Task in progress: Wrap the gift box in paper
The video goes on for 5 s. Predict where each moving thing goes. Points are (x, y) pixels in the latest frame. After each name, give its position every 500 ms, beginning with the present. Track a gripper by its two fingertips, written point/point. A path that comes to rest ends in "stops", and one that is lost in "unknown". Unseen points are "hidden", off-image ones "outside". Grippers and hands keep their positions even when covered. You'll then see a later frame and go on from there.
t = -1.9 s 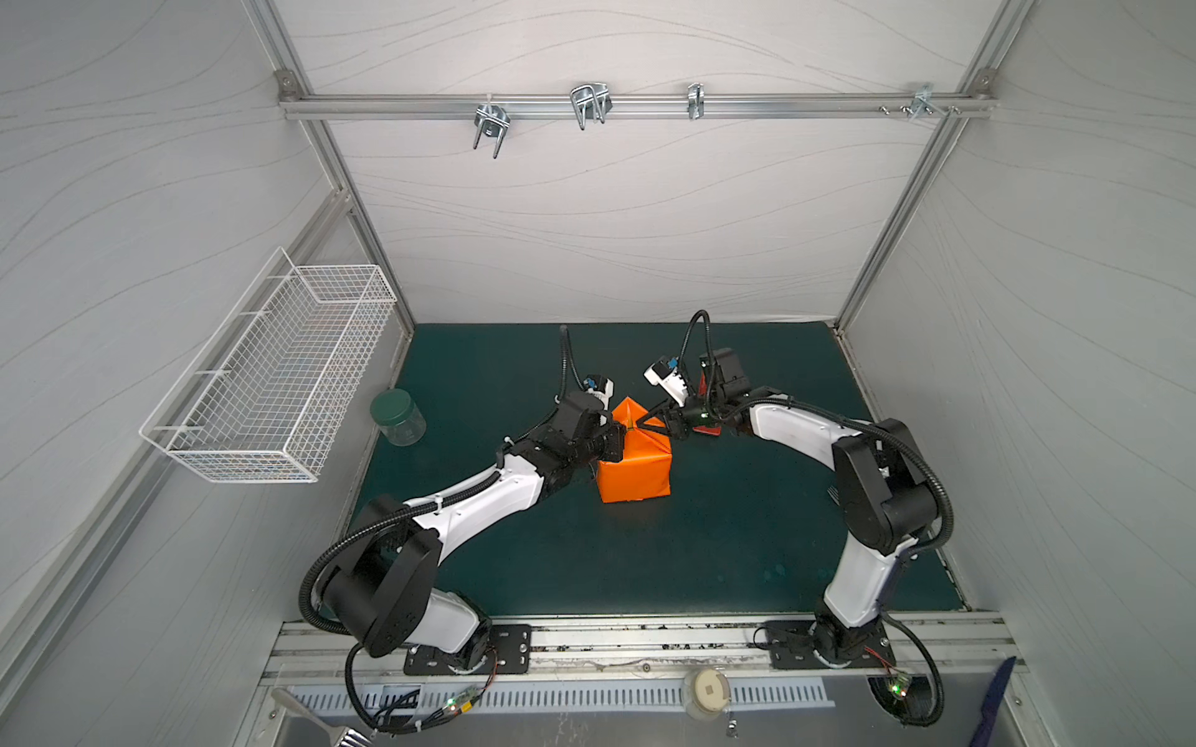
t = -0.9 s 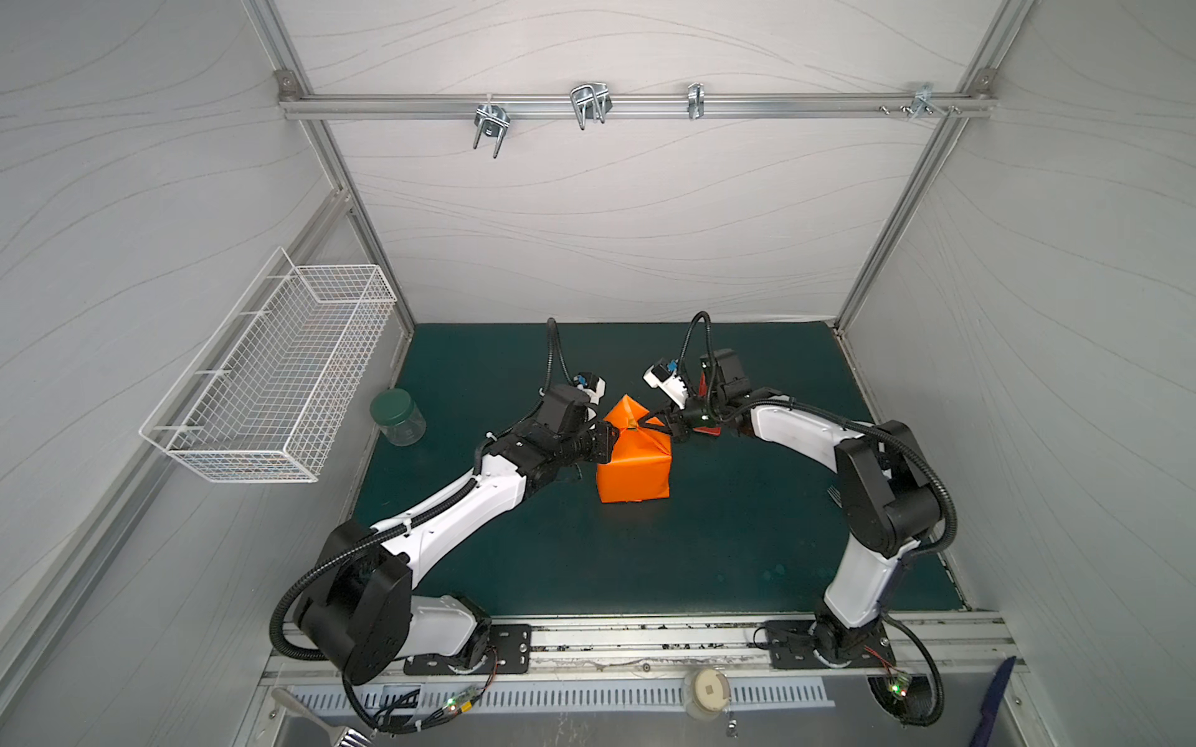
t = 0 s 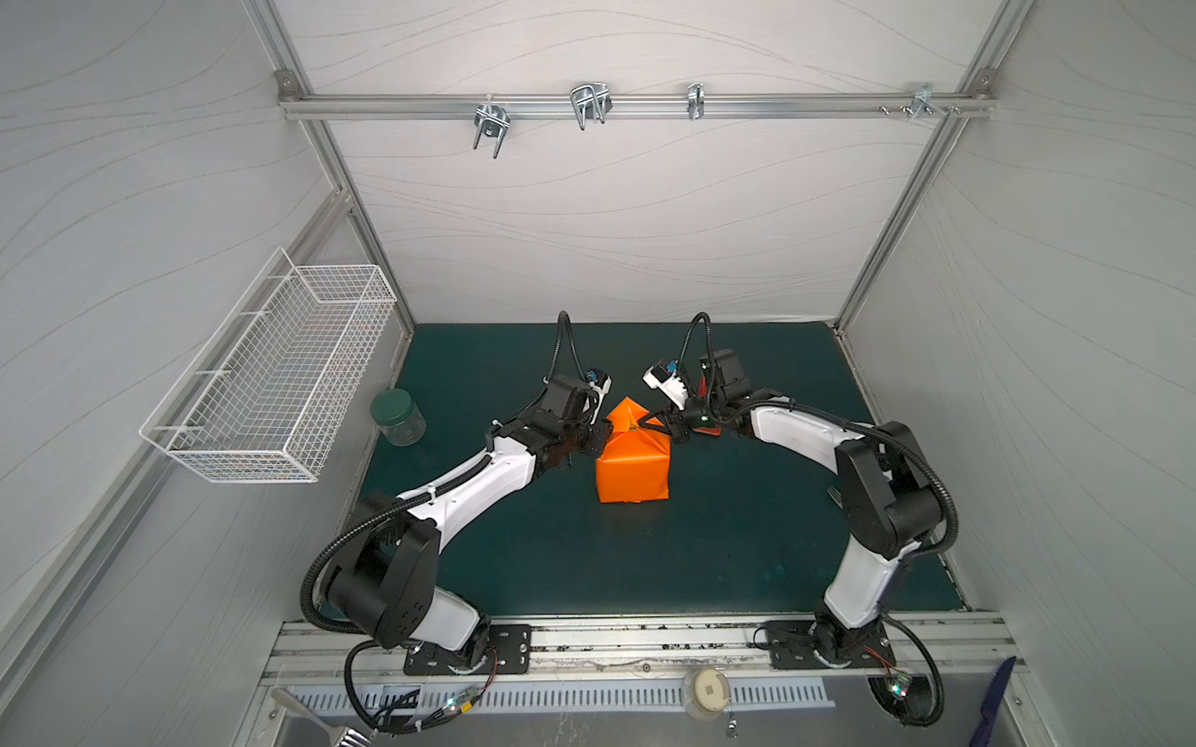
robot's left gripper: (592, 420)/(611, 428) (614, 419)/(624, 428) (620, 424)/(625, 429) (611, 420)/(620, 429) (614, 422)/(619, 428) (609, 421)/(615, 429) (615, 426)/(616, 427) (614, 424)/(617, 428) (614, 424)/(616, 427) (616, 433)/(616, 434) (617, 439)/(617, 439)

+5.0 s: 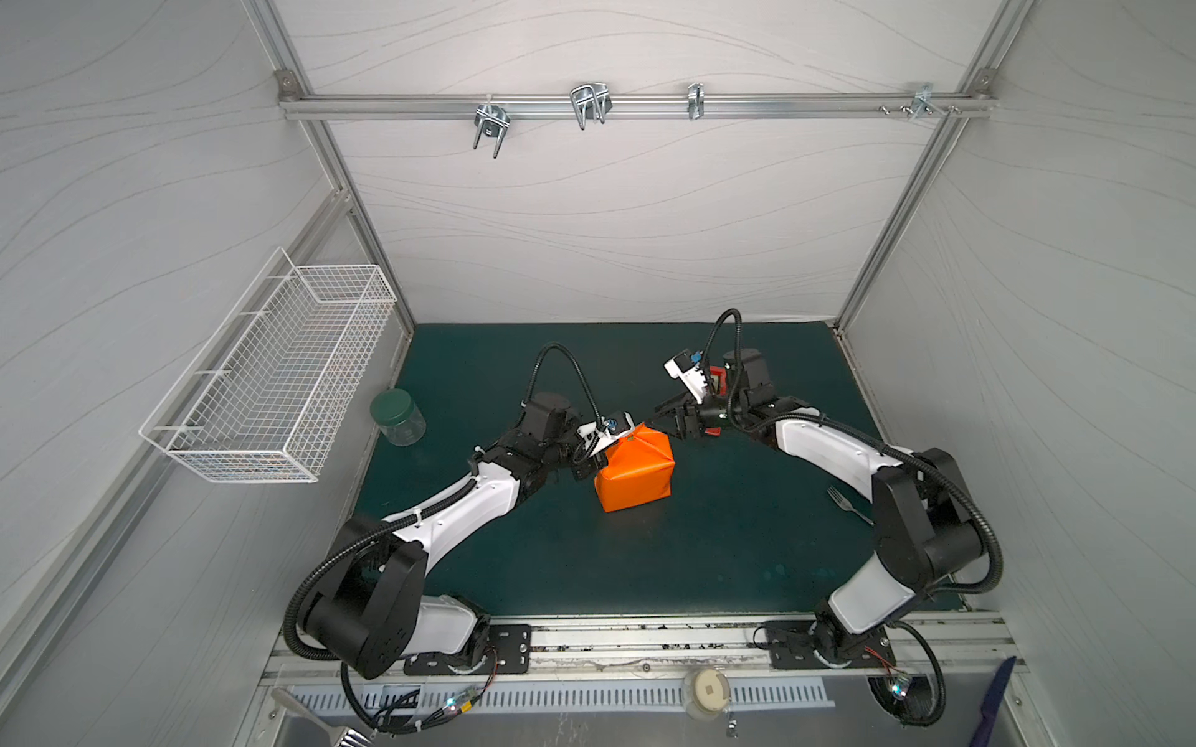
robot's left gripper: (617, 439)/(617, 439) (617, 439)/(617, 439) (617, 439)/(619, 445) (614, 442)/(621, 460) (576, 426)/(610, 425) (594, 453)/(626, 447) (596, 454)/(626, 449) (592, 467)/(621, 457) stops
robot's right gripper: (643, 420)/(652, 408) (624, 410)/(646, 404) (635, 436)/(661, 427) (639, 439)/(663, 429) (639, 441)/(663, 429) (639, 441)/(663, 429) (637, 437)/(660, 432) (639, 447)/(660, 441) (639, 445)/(660, 441) (693, 393)/(714, 400) (710, 395)/(721, 403)

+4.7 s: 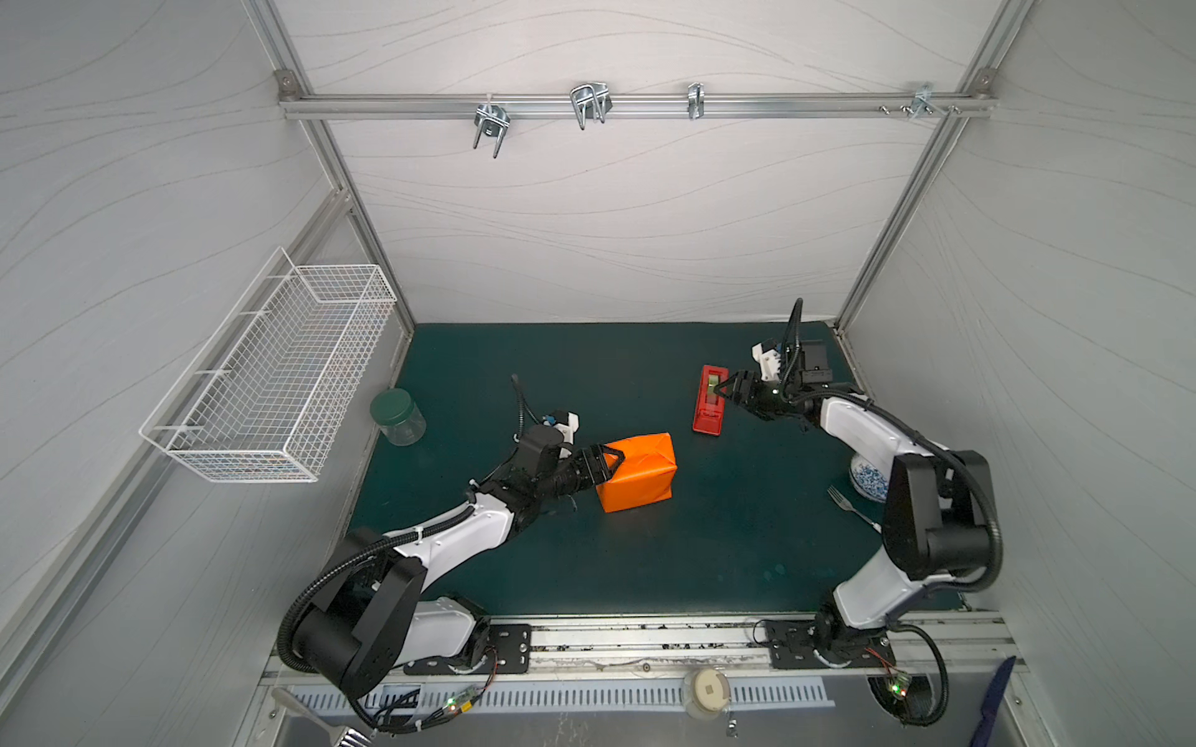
robot's right gripper: (714, 389)/(732, 399) (707, 400)/(715, 407) (707, 402)/(709, 404) (708, 401)/(708, 401) (705, 395)/(705, 395) (702, 409)/(702, 409) (703, 429)/(703, 429) (708, 428)/(708, 428) (718, 442)/(718, 442) (708, 428)/(708, 428) (649, 458)/(649, 458)

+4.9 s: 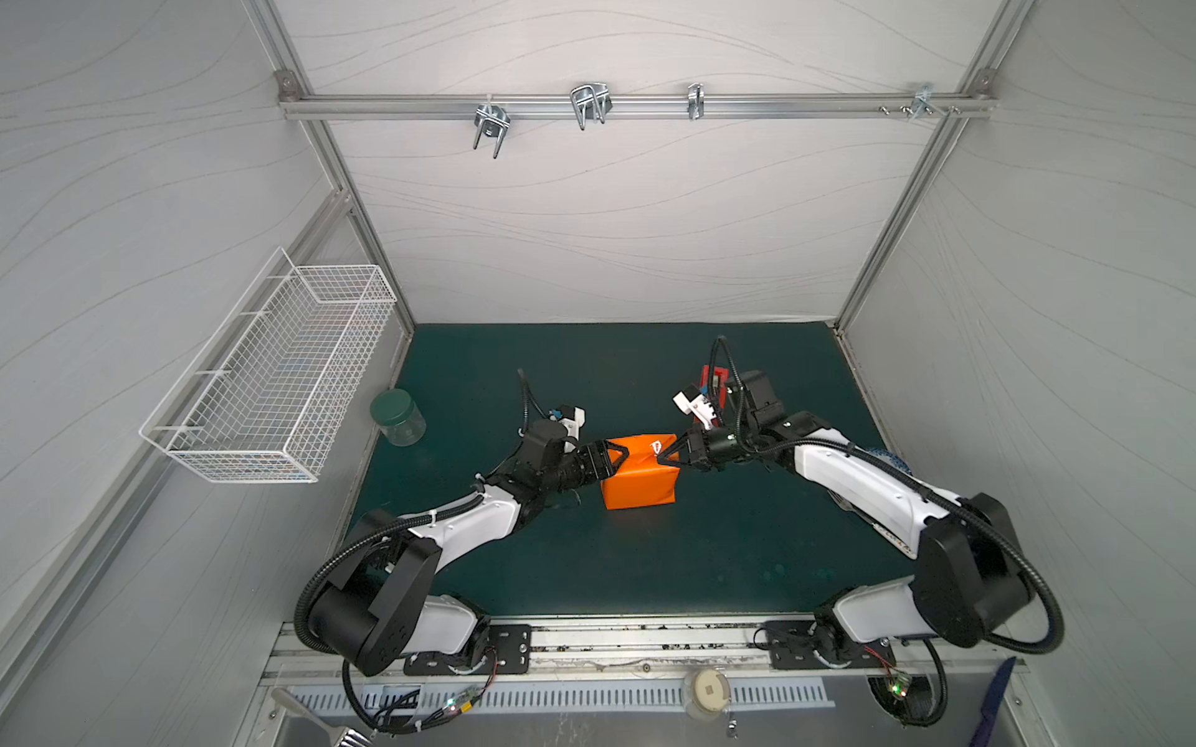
robot's right gripper: (657, 457)/(657, 457) (643, 457)/(643, 457) (644, 459)/(644, 459) (643, 459)/(643, 459) (636, 456)/(636, 456) (635, 457)/(635, 457) (637, 457)/(637, 457) (638, 458)/(639, 457) (636, 454)/(641, 448) (636, 443)/(645, 433) (645, 437)/(656, 429)

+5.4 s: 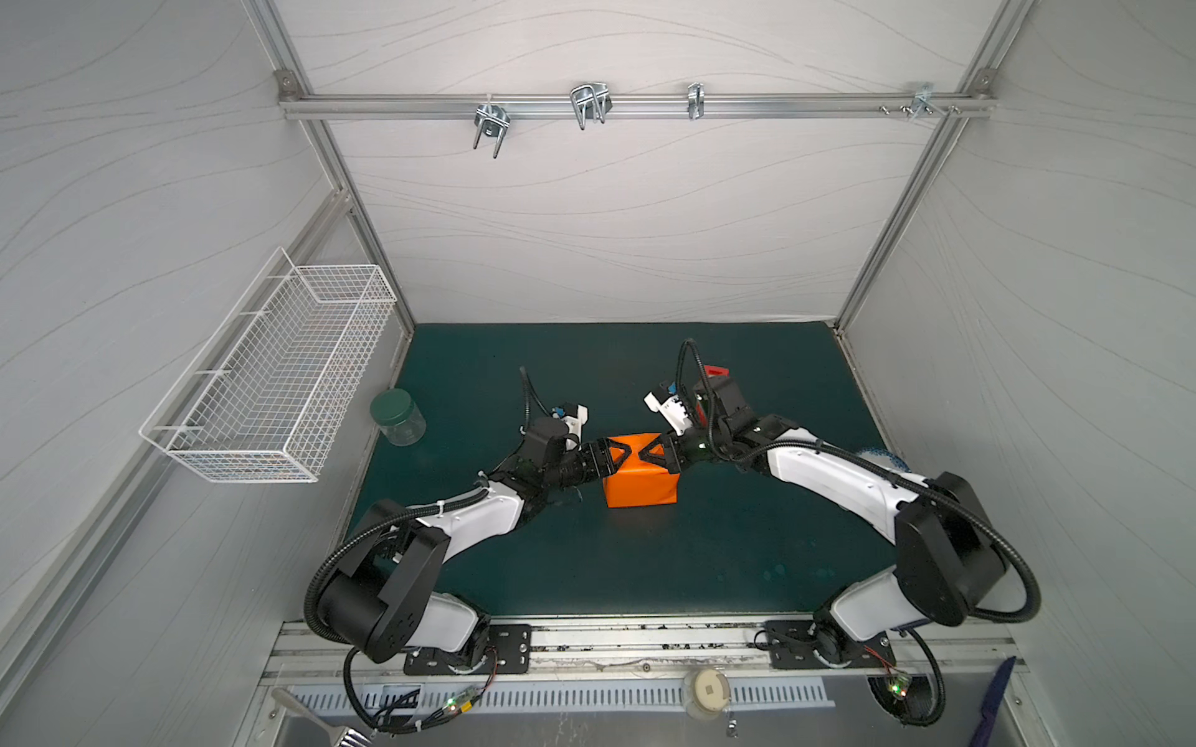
orange wrapped gift box: (641, 471) (641, 471) (640, 471) (639, 468) (638, 462) (637, 455) (636, 442) (634, 429) stops
robot's left gripper: (605, 460)/(628, 452) (604, 459)/(627, 451) (605, 460)/(627, 452) (604, 459)/(628, 450) (591, 427)/(619, 415) (557, 439)/(587, 425) (510, 428)/(546, 415) (451, 441)/(497, 431) (468, 433)/(511, 428) stops
robot's right gripper: (637, 453)/(639, 452) (627, 440)/(629, 439) (638, 453)/(643, 450) (649, 471)/(653, 468) (643, 509)/(654, 501) (626, 443)/(635, 440) (694, 407)/(716, 401) (774, 424)/(820, 432) (764, 430)/(807, 435) stops

